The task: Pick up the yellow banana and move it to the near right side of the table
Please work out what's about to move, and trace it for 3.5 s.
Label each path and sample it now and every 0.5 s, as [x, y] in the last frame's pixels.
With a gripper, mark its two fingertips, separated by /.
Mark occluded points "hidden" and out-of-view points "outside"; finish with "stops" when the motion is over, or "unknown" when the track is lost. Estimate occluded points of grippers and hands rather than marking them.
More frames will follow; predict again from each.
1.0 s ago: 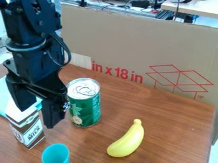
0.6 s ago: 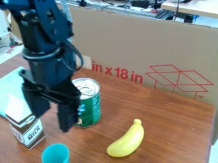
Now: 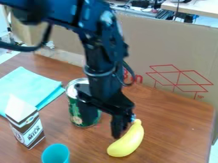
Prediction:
yellow banana: [128, 141] [128, 141] [126, 141] [129, 142] [142, 139] hidden hidden hidden
black robot gripper: [87, 125]/[116, 138] [105, 133]/[133, 146] [113, 138]/[138, 151] [122, 142]/[142, 154] [134, 140]/[157, 153] outside outside outside

